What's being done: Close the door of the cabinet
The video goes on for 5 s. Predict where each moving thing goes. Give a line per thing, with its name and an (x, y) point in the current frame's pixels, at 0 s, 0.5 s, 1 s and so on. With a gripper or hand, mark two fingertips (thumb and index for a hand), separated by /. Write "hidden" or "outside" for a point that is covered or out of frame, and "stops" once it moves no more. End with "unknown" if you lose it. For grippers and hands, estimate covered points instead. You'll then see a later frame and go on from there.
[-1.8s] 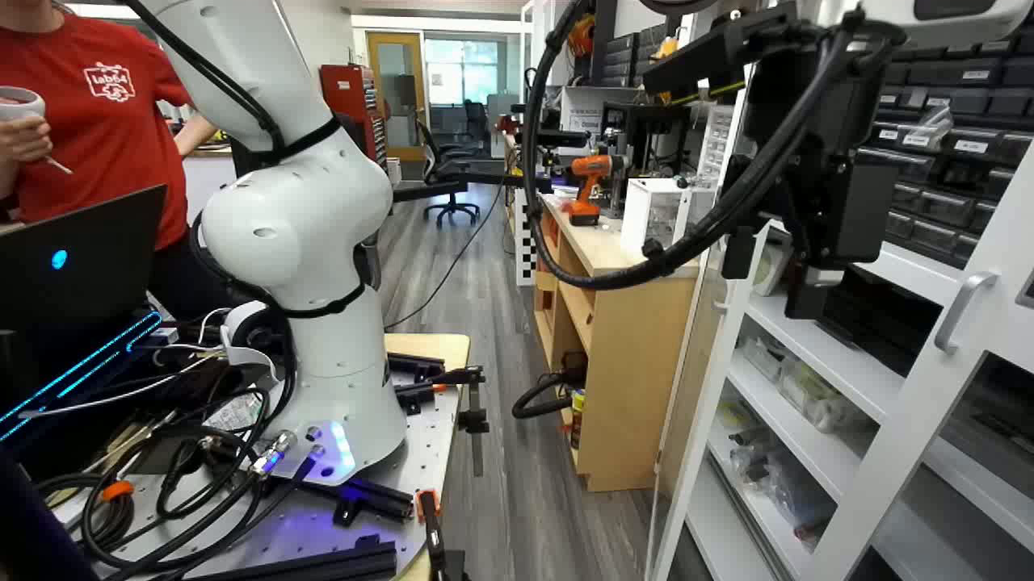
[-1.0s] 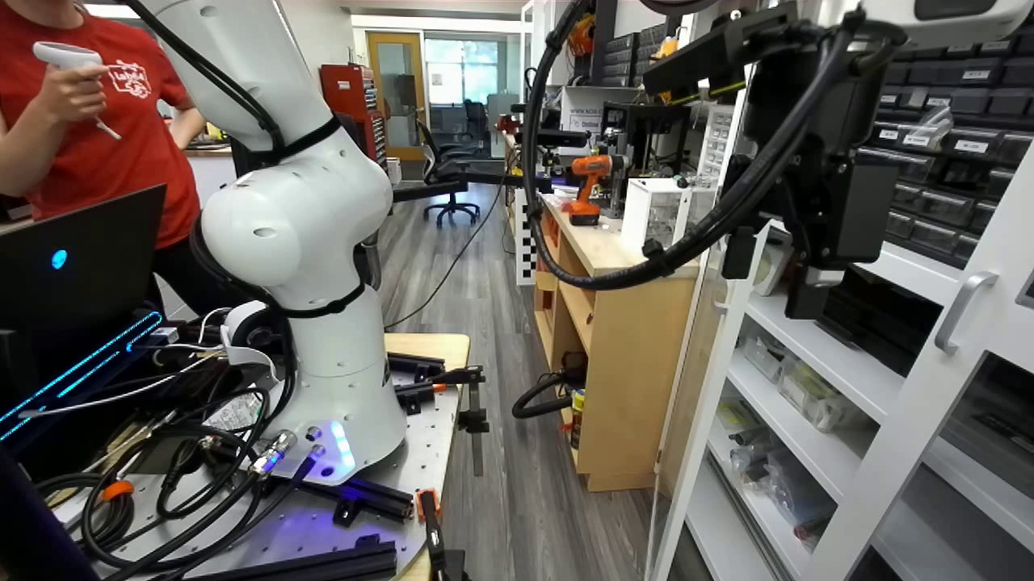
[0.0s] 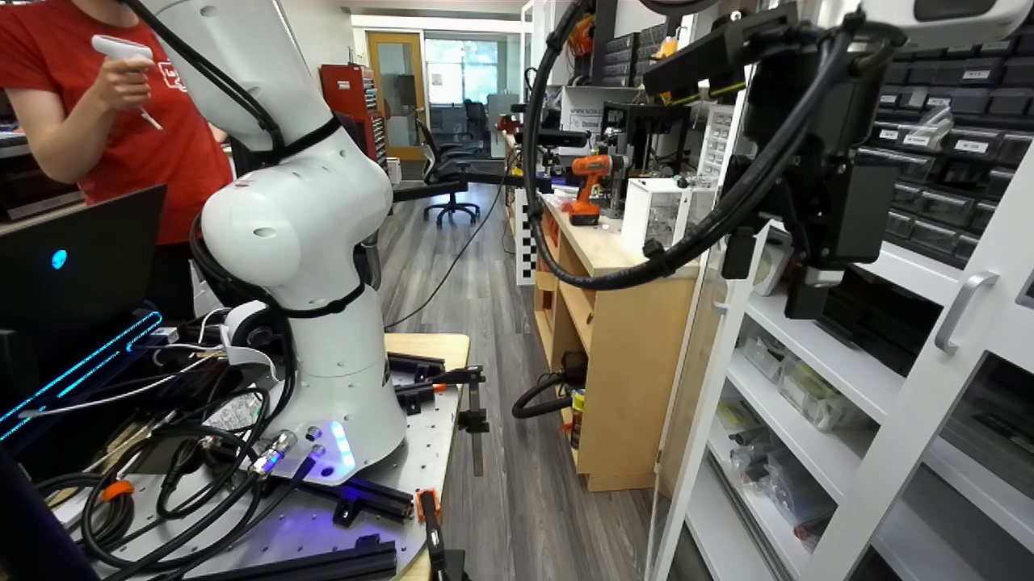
white VR controller: (124, 63) (138, 58) (150, 55) hidden hidden hidden hidden hidden hidden hidden hidden
gripper: (802, 317)/(738, 281) (777, 307)/(730, 276) (740, 289)/(720, 264) (724, 268)/(712, 247) (703, 249)/(693, 231) (713, 229)/(702, 214) (705, 236)/(699, 215) (707, 256)/(702, 232) (714, 263)/(706, 238) (713, 266)/(701, 243) (730, 274)/(721, 260)

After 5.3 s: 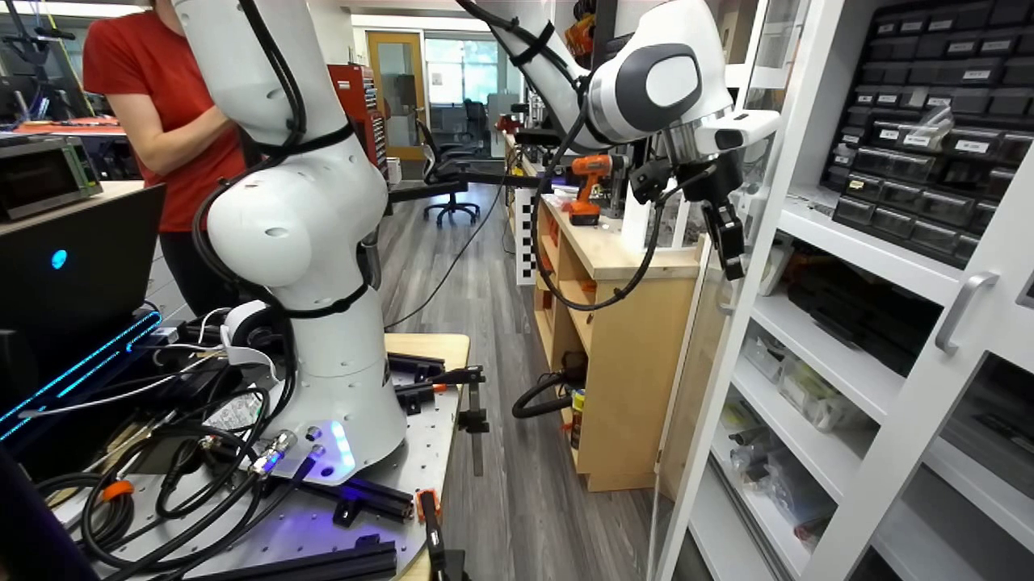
white-framed glass cabinet door: (729, 276) (739, 278) (753, 280) (778, 285) (805, 288) (825, 288) (835, 287) stops
white VR controller: hidden hidden hidden hidden hidden hidden hidden hidden (283, 89) (269, 83) (245, 72)
human hand: outside outside outside outside outside outside outside outside (281, 86)/(296, 92) (269, 79)/(285, 85) (248, 69)/(267, 74)
gripper: (736, 276)/(731, 270) (736, 274)/(734, 271) (764, 278)/(761, 274) (812, 283)/(807, 279) (861, 287)/(854, 283) (901, 288)/(891, 284) (923, 288)/(912, 284) (925, 288)/(903, 281) (937, 290)/(882, 275) (940, 302)/(872, 282) (908, 291)/(845, 270)

